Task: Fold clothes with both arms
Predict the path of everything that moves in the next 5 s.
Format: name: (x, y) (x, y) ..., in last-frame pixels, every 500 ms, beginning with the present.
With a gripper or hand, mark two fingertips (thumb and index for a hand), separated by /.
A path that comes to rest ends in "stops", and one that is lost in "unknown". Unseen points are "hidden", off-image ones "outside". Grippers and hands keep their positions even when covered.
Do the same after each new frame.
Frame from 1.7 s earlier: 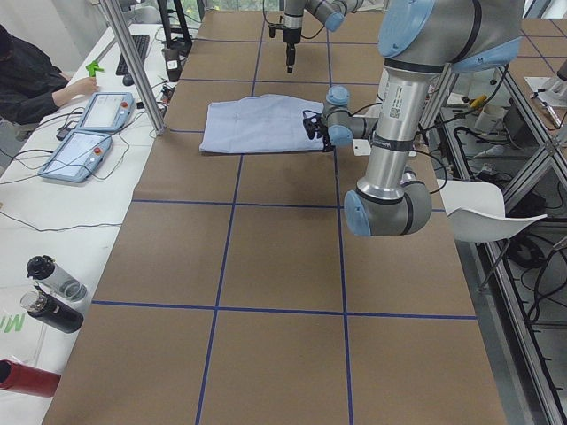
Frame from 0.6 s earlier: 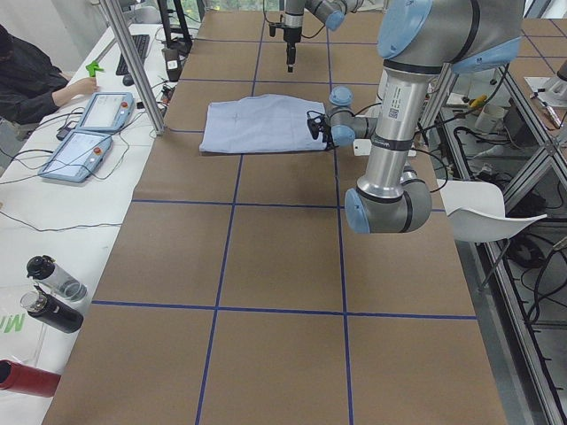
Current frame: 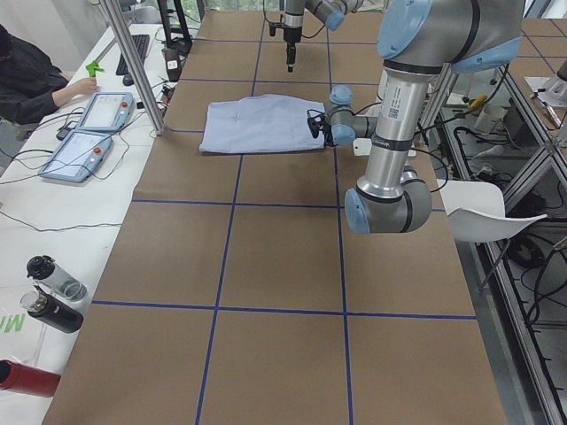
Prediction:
robot's left gripper: (326, 146)/(326, 144) (326, 143)/(326, 143) (324, 140)/(324, 140) (319, 141)/(319, 140) stops
robot's right gripper: (291, 73)/(289, 66) (291, 73)/(289, 66) (291, 76)/(292, 69) (301, 90)/(305, 82) (311, 102)/(317, 94) (314, 109)/(322, 100) (317, 112)/(326, 103) (318, 115)/(327, 105) (318, 115)/(326, 106) (318, 113)/(322, 109) (317, 110)/(317, 109)

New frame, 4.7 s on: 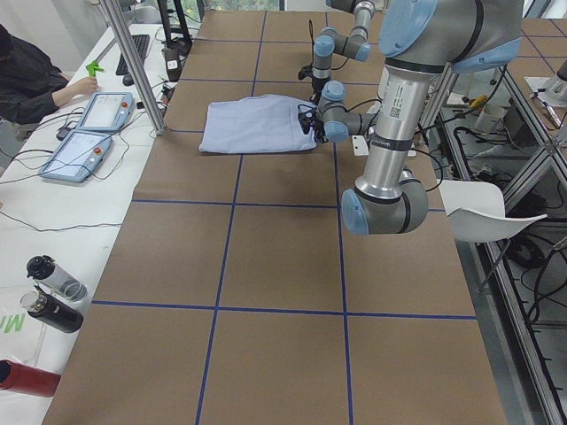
light blue shirt: (260, 125) (265, 124) (269, 123) (274, 122) (285, 122) (295, 121) (292, 123) (287, 124) (283, 124) (279, 124) (276, 124)
robot's left gripper: (316, 141)/(316, 141) (315, 139)/(315, 139) (319, 129)/(319, 129) (332, 125)/(332, 125) (349, 123)/(349, 123) (354, 111)/(354, 111) (327, 101)/(327, 101) (295, 106)/(294, 106) (277, 111)/(276, 111) (259, 122)/(259, 122) (249, 121)/(249, 121)
robot's right gripper: (318, 111)/(319, 110) (317, 108)/(317, 108) (321, 102)/(322, 102) (339, 96)/(339, 96) (354, 84)/(354, 83) (348, 79)/(348, 79) (336, 78)/(336, 78) (310, 79)/(311, 79) (291, 85)/(292, 85) (282, 91)/(282, 91) (275, 96)/(275, 95)

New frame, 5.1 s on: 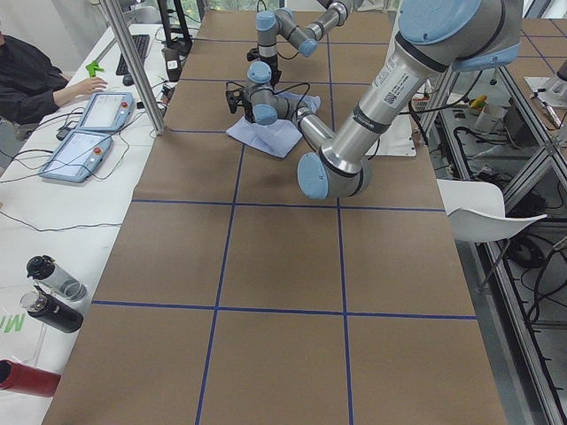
human hand on the left: (97, 78)/(107, 82) (95, 77)/(105, 81) (94, 76)/(103, 80) (93, 77)/(103, 83) (78, 73)/(86, 79) (27, 61)/(26, 60) (5, 56)/(1, 51) (7, 56)/(2, 51) (10, 57)/(4, 52) stops
robot's left gripper: (247, 120)/(247, 120) (245, 121)/(245, 121) (242, 125)/(241, 118) (239, 132)/(233, 113) (241, 141)/(239, 121) (229, 156)/(233, 137) (205, 197)/(219, 178) (214, 258)/(232, 234) (236, 293)/(250, 264) (241, 311)/(252, 281) (247, 306)/(255, 276)
robot's right gripper: (273, 96)/(273, 95) (269, 95)/(269, 95) (264, 94)/(270, 91) (255, 88)/(267, 82) (246, 65)/(257, 60) (249, 36)/(253, 26) (259, 15)/(258, 5) outside (285, 3)/outside stops

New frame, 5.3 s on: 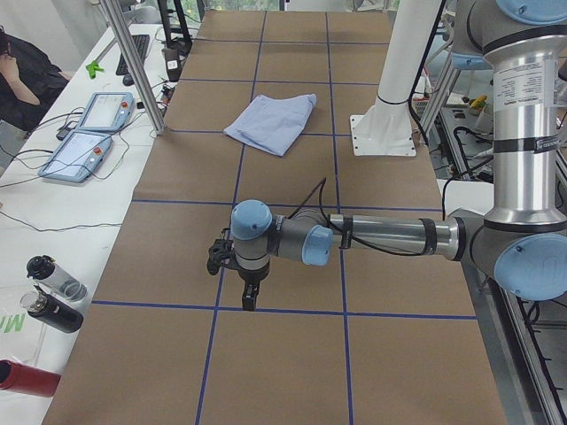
human hand on the left: (13, 59)/(6, 52) (14, 59)/(7, 53) (14, 59)/(7, 54) (15, 58)/(8, 55) (17, 58)/(10, 56) (20, 59)/(13, 55) (23, 60)/(16, 57) (43, 78)/(48, 81) (50, 82)/(56, 86) (55, 83)/(61, 88) (57, 84)/(63, 89)
human hand on the right: outside outside outside (65, 79)/(70, 81) (59, 87)/(64, 91) (49, 96)/(53, 102) (53, 96)/(58, 101) stops
robot's left gripper: (251, 307)/(258, 277) (257, 315)/(265, 285) (258, 317)/(267, 288) (259, 320)/(267, 290) (261, 318)/(267, 287) (261, 316)/(266, 285) (262, 315)/(265, 285) (261, 315)/(264, 284) (260, 314)/(264, 284) stops

